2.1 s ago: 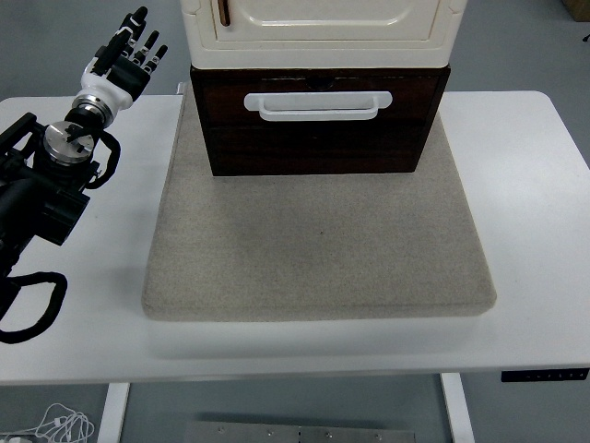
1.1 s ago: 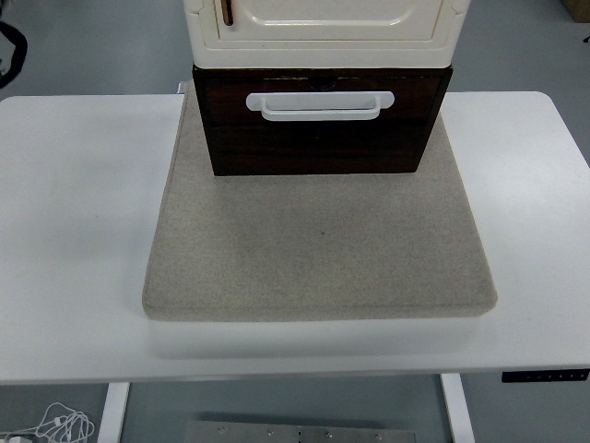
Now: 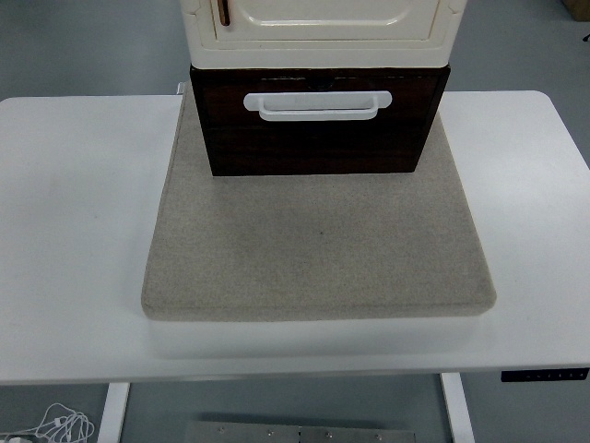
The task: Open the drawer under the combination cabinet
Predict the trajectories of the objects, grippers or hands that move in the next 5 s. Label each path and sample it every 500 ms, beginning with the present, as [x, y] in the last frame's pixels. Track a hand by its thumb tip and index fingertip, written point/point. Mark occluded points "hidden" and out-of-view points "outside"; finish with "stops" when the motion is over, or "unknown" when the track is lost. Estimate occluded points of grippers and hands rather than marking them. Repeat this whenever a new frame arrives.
left robot hand: outside outside outside [315, 108]/[389, 13] [278, 135]/[333, 61] [279, 143]/[326, 86] [294, 156]/[333, 96] [305, 156]/[341, 95] [307, 163]/[342, 103] [309, 170]/[345, 110] [311, 172]/[348, 113]

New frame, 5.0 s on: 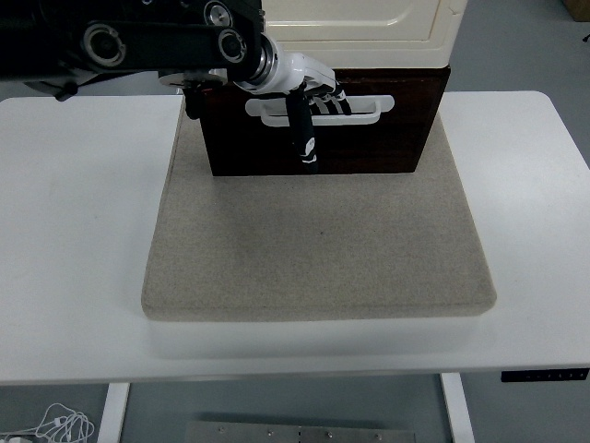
dark wooden drawer with white handle: [320, 103] [321, 107] [322, 110] [323, 113] [323, 117] [324, 121] [324, 126] stops
left robot hand: [312, 173]/[348, 113] [312, 176]/[351, 119] [314, 180]/[356, 125] [315, 188]/[359, 134] [316, 193]/[363, 141] [314, 200]/[365, 150] [313, 206]/[368, 158] [330, 196]/[389, 145] [351, 177]/[415, 120] outside outside

